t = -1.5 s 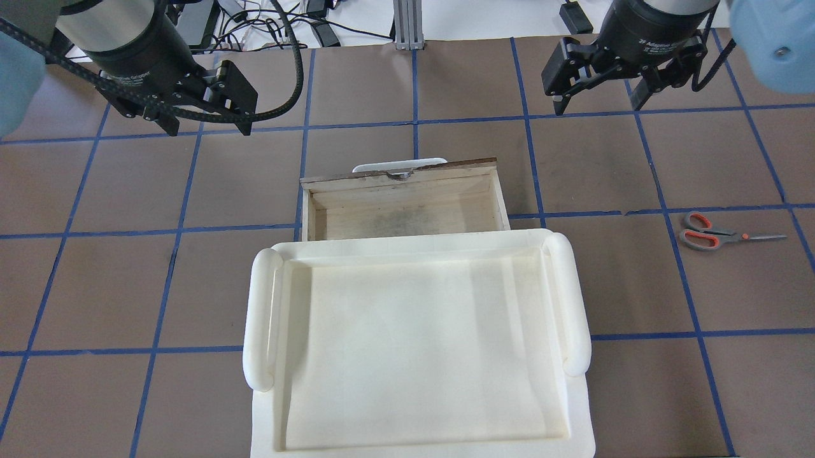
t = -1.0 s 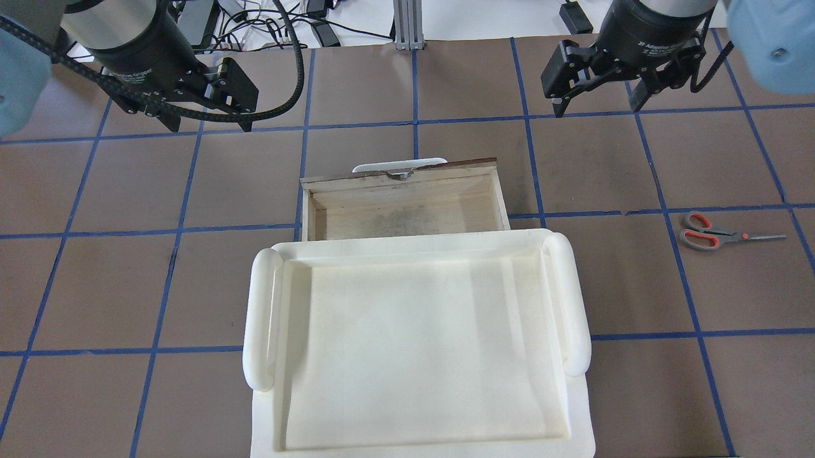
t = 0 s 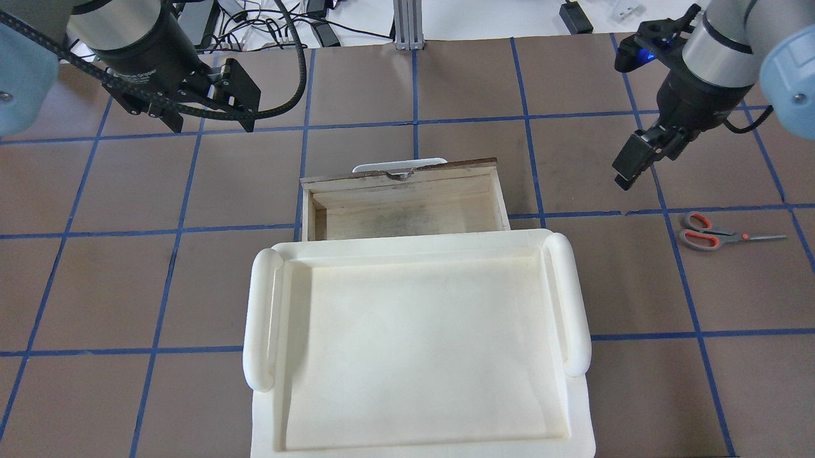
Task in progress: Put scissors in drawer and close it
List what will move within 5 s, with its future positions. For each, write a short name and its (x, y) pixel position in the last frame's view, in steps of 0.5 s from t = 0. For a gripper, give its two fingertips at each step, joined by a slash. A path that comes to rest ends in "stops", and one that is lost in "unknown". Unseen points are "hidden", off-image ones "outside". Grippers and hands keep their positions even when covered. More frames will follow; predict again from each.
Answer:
right gripper: (624, 187)/(620, 174) (686, 214)/(683, 186) (748, 240)/(746, 197) (764, 259)/(759, 212) (760, 265)/(751, 220) (752, 263)/(742, 219) (745, 262)/(736, 220) (738, 260)/(728, 220) (734, 260)/(724, 222) (732, 256)/(724, 225) (732, 249)/(727, 228)

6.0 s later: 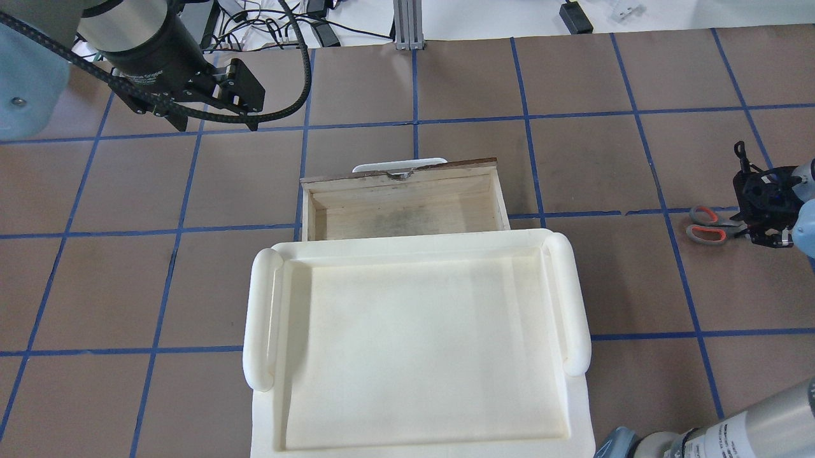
orange and grey scissors: (732, 228) (729, 205) (726, 181) (708, 160) (646, 144) (562, 151) (497, 172) (448, 196) (406, 203) (393, 212) (392, 222)
right gripper: (739, 235)/(736, 224) (736, 212)/(733, 200) (733, 189)/(731, 177) (717, 168)/(714, 155) (659, 153)/(655, 141) (577, 161)/(574, 147) (514, 182)/(512, 168) (468, 206)/(465, 192) (423, 212)/(421, 198) (409, 220)/(407, 207) (407, 229)/(404, 216)

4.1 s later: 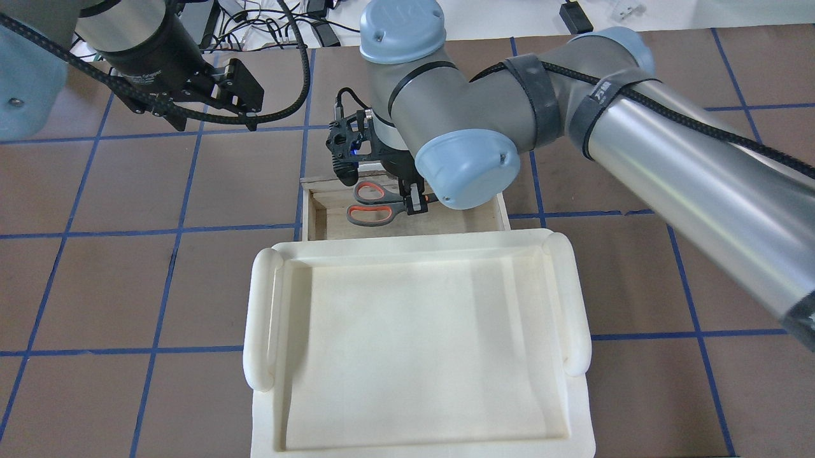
orange and grey scissors: (396, 204) (391, 215) (394, 224) (400, 232) stops
left gripper: (181, 130)/(252, 130) (180, 130)/(251, 130) (180, 130)/(251, 130) (180, 130)/(251, 130) (178, 129)/(249, 129) (175, 128)/(247, 128) (175, 120)/(247, 120) (195, 90)/(264, 91) (243, 75)/(306, 76) (297, 82)/(352, 83) (322, 112)/(374, 111)
right gripper: (413, 212)/(410, 198) (408, 223)/(405, 210) (407, 230)/(404, 217) (409, 236)/(406, 223) (412, 237)/(407, 222) (414, 235)/(409, 217) (438, 211)/(434, 193) (483, 183)/(484, 166) (516, 163)/(516, 147) (535, 146)/(537, 130) (533, 136)/(572, 120)

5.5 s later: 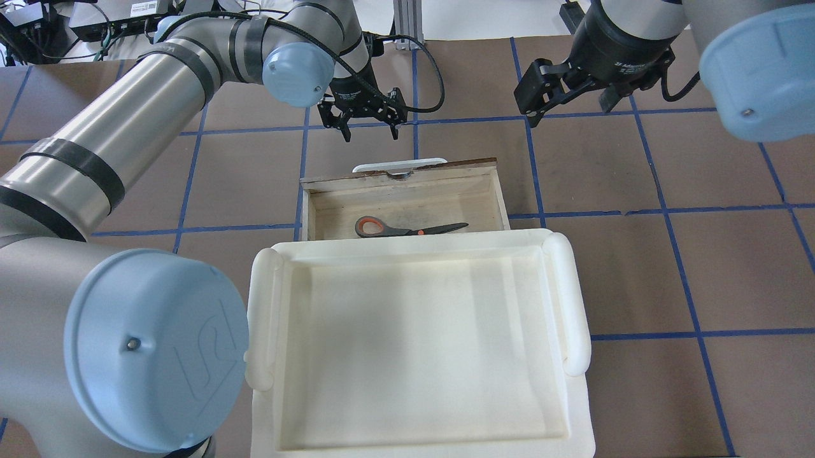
wooden drawer with white handle: (404, 211) (404, 211) (404, 211) (404, 211) (404, 214) (404, 217) (405, 220) (405, 222) (405, 224) (405, 225) (405, 234)
left gripper: (348, 141)/(396, 139) (344, 162)/(393, 158) (340, 169)/(390, 164) (340, 172)/(390, 166) (340, 174)/(390, 168) (339, 176)/(390, 170) (339, 179)/(391, 173) (337, 178)/(389, 173) (335, 179)/(388, 174) (334, 179)/(387, 174) (331, 187)/(385, 183)
right gripper: (532, 126)/(606, 111) (537, 118)/(615, 111) (541, 133)/(619, 128) (544, 138)/(623, 133) stops

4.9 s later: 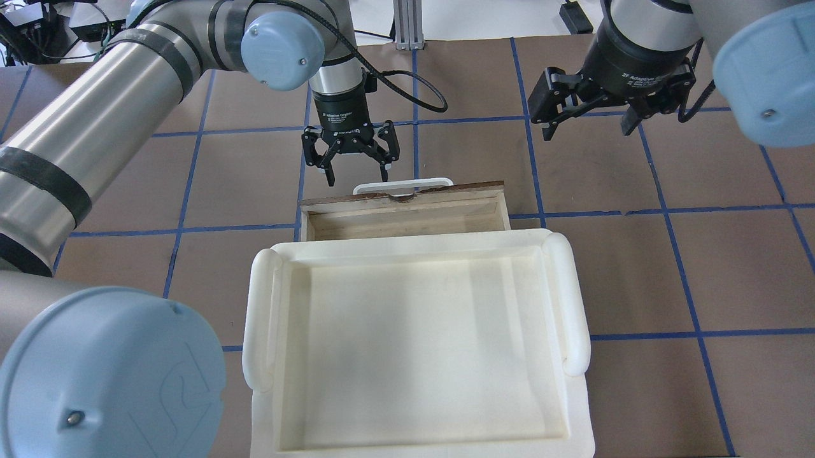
wooden drawer with white handle: (405, 233) (405, 242) (405, 251) (405, 259) (406, 269) (406, 278) (407, 285) hidden hidden hidden hidden
left gripper: (331, 186)/(386, 182) (328, 196)/(382, 191) (326, 205)/(381, 200) (324, 214)/(379, 208) (325, 222)/(379, 217) (325, 231)/(379, 226) (330, 239)/(379, 232) (331, 241)/(386, 237) (331, 241)/(388, 237) (327, 232)/(385, 229) (300, 184)/(359, 181)

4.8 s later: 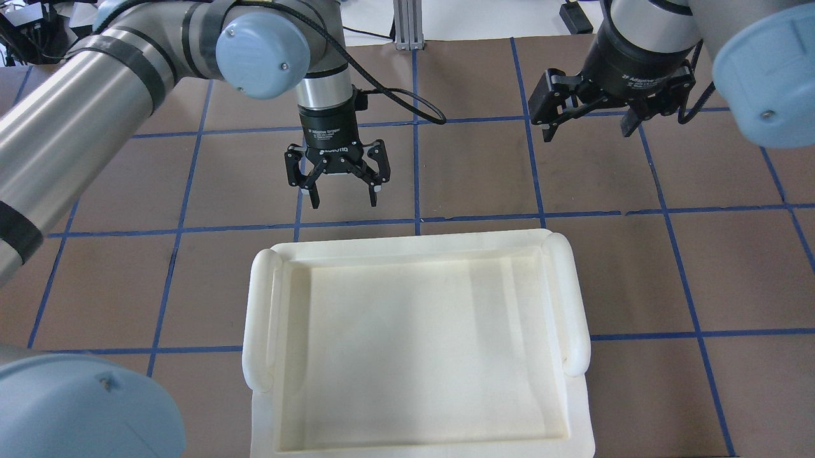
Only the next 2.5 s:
left gripper: (316, 207)/(374, 205) (273, 146)/(335, 142) (231, 128)/(299, 123) (208, 126)/(279, 119) (203, 132)/(275, 124) (202, 132)/(274, 125)

